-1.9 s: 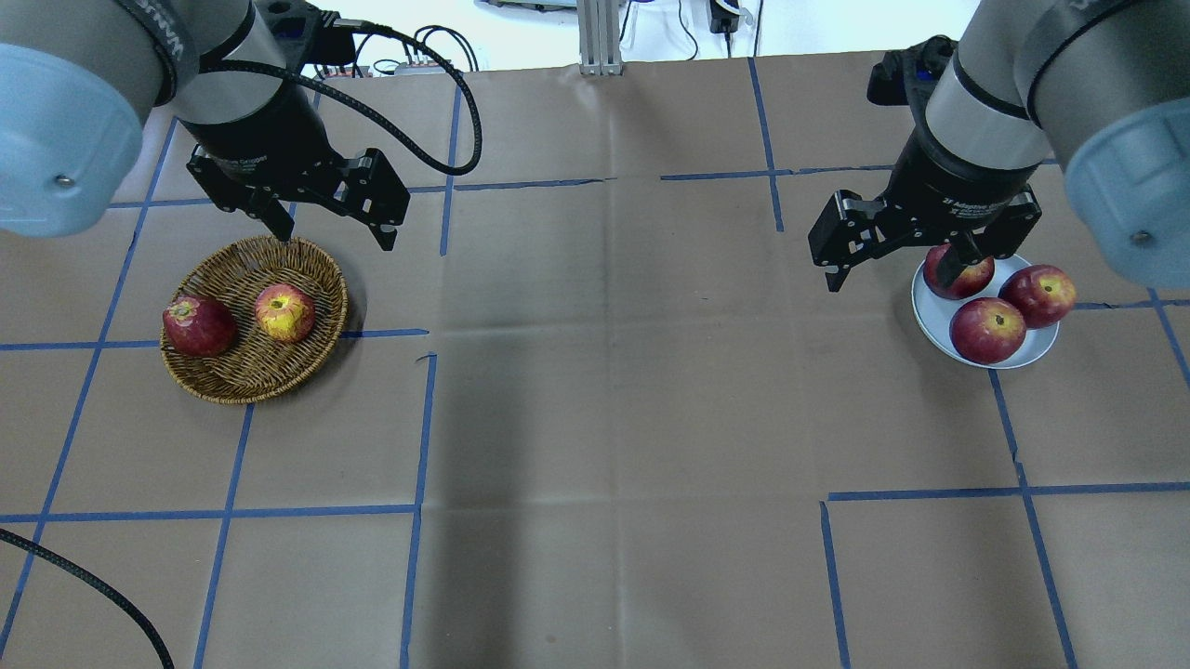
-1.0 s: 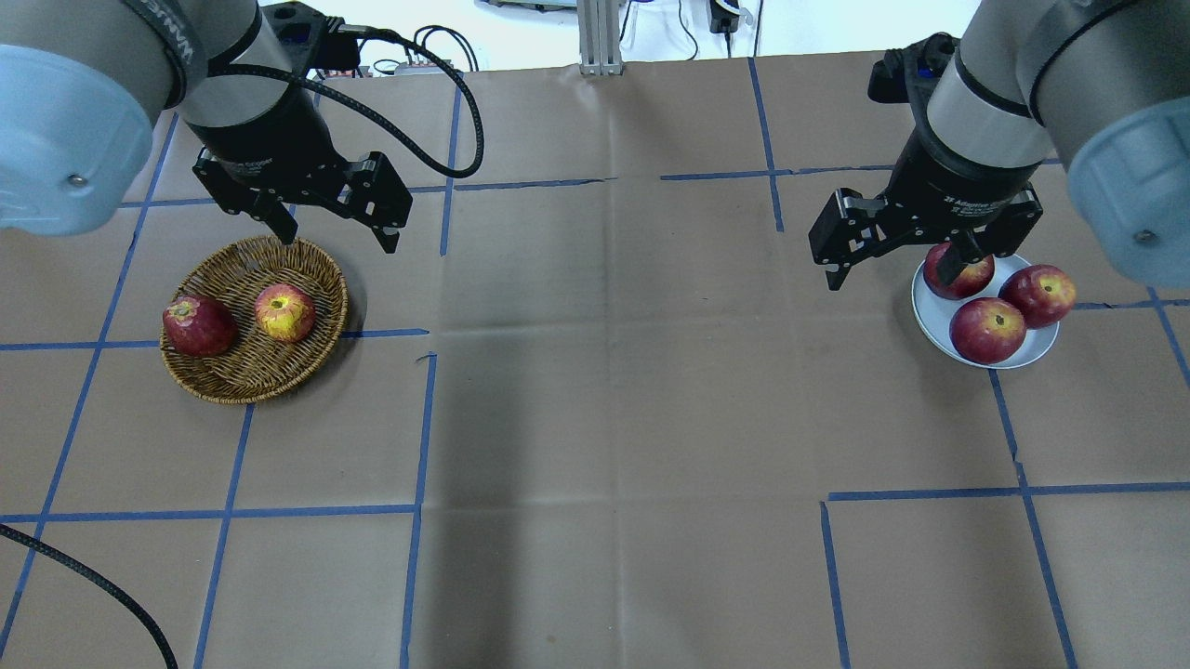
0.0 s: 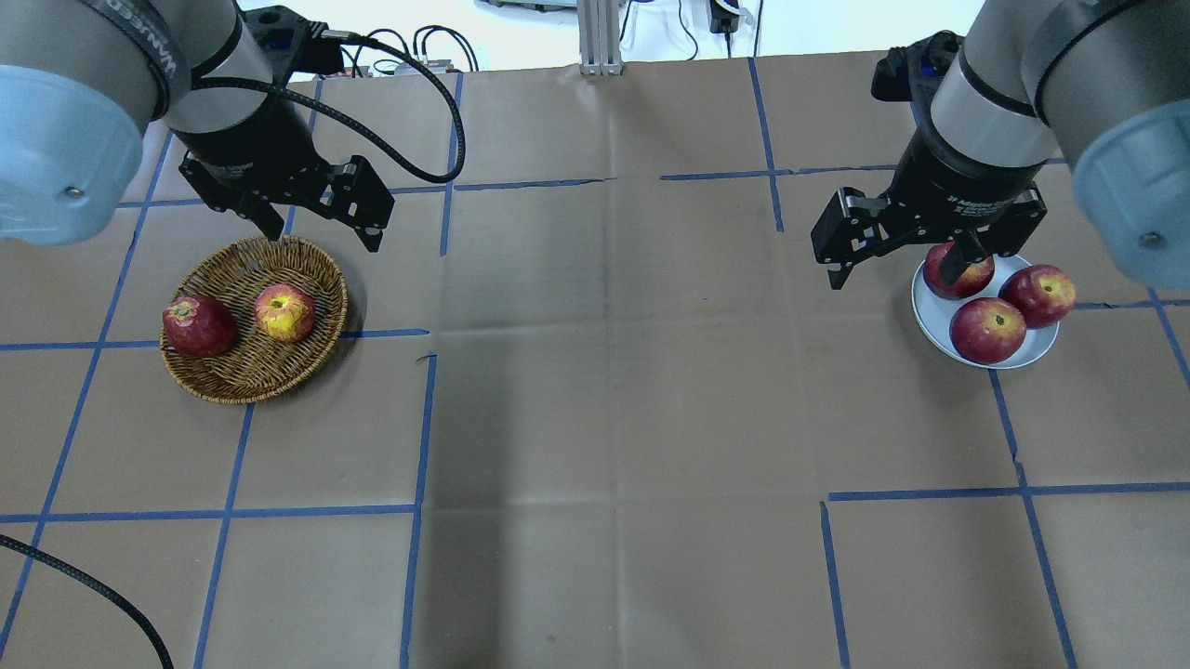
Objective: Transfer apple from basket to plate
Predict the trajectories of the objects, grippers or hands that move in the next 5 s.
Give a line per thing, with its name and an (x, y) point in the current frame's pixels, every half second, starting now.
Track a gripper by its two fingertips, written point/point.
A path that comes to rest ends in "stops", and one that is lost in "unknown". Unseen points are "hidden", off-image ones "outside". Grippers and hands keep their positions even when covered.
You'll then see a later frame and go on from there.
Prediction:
red-yellow apple: (283, 312) (283, 312) (283, 312) (283, 312) (283, 312) (283, 312) (283, 312) (283, 312) (287, 288) (346, 270) (419, 276)
robot's left gripper: (288, 238)/(377, 247) (250, 239)/(332, 250) (204, 250)/(274, 265) (224, 275)/(285, 289) (249, 302)/(306, 314) (260, 313)/(315, 323) (266, 319)/(321, 329) (275, 319)/(316, 327) (283, 299)/(315, 306) (331, 270)/(368, 276) (410, 280)/(448, 283)
robot's right gripper: (838, 279)/(939, 276) (835, 275)/(937, 274) (829, 298)/(930, 297) (829, 297)/(930, 296) (826, 299)/(927, 298) (817, 297)/(917, 298) (816, 293)/(916, 294) (815, 283)/(914, 283) stops

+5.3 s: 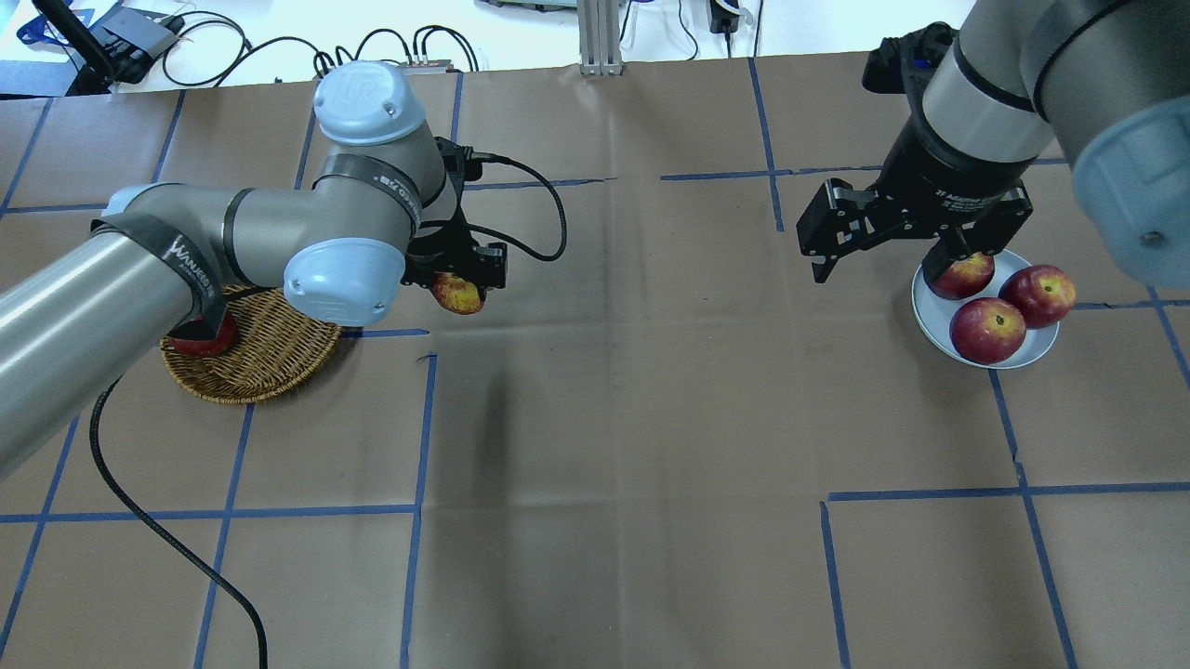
red-yellow apple: (457, 286) (508, 302) (564, 312) (596, 315) (600, 313) stops
robot's left gripper: (443, 292)/(481, 293) (497, 310)/(535, 310) (554, 318)/(591, 317) (585, 323)/(622, 323) (588, 320)/(630, 321) (581, 319)/(640, 319) (574, 303)/(639, 304) (523, 280)/(595, 280) (377, 264)/(461, 267) (312, 275)/(402, 271) (298, 269)/(385, 268)
robot's right gripper: (822, 273)/(923, 273) (832, 259)/(935, 263) (837, 254)/(941, 260) (837, 257)/(941, 262) (837, 258)/(941, 262) (837, 259)/(940, 263) (837, 259)/(941, 263) (838, 259)/(941, 263) (837, 257)/(940, 261) (836, 257)/(939, 262) (822, 245)/(923, 251)

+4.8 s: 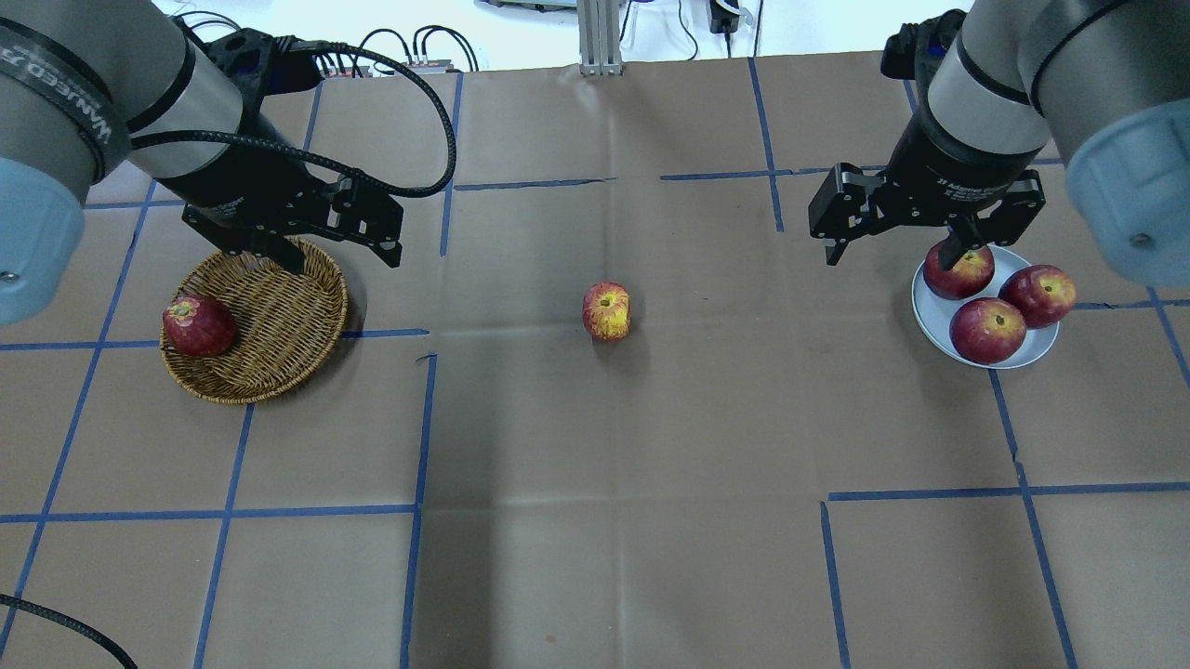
red-yellow apple: (606, 310) (606, 310) (606, 310) (606, 310) (606, 310) (606, 310) (618, 300) (672, 249) (831, 200) (990, 208) (1055, 257)
robot's left gripper: (310, 269)/(397, 262) (289, 270)/(376, 274) stops
robot's right gripper: (834, 254)/(937, 260) (754, 231)/(849, 234) (614, 226)/(695, 232) (581, 262)/(652, 266) (587, 287)/(652, 290) (585, 309)/(648, 310) (595, 303)/(633, 305) (627, 251)/(667, 253) (799, 204)/(845, 198) (981, 204)/(1025, 192) (1036, 264)/(1074, 254)

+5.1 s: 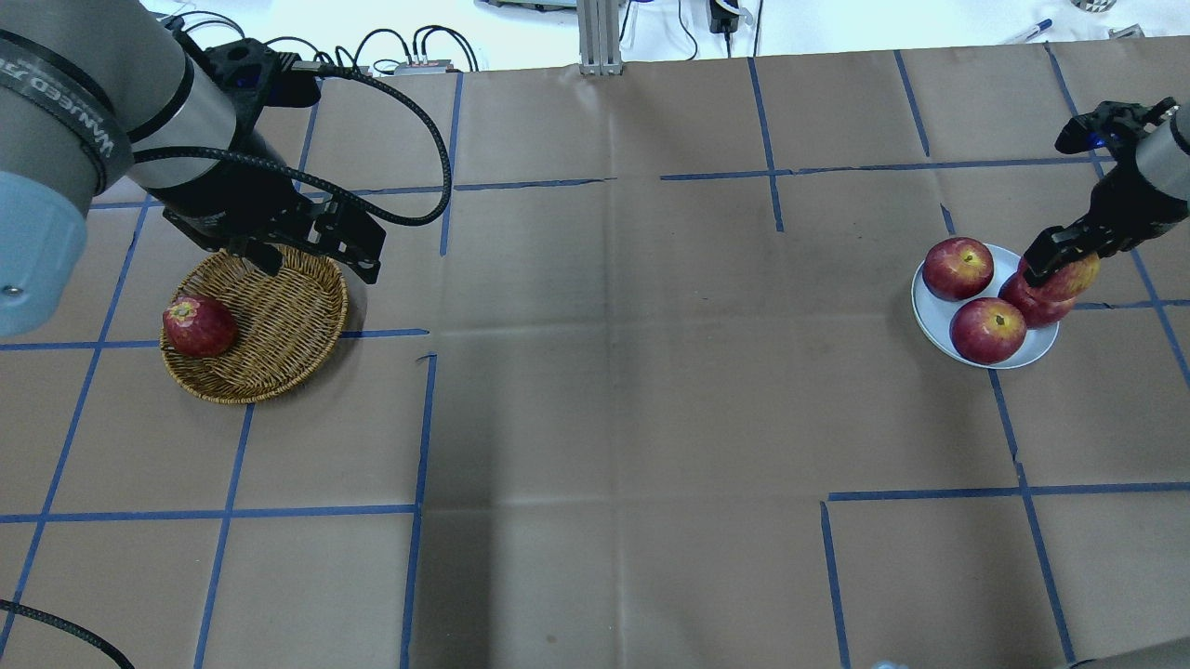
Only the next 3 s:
red-yellow apple: (1060, 271) (1048, 278) (1031, 272) (1019, 270) stops
robot's right gripper: (1034, 274)/(1071, 264) (1025, 281)/(1063, 272) (1007, 277)/(1043, 268) (1001, 260)/(1060, 245) (1004, 201)/(1079, 183) (929, 196)/(1024, 185) (844, 235)/(946, 228)

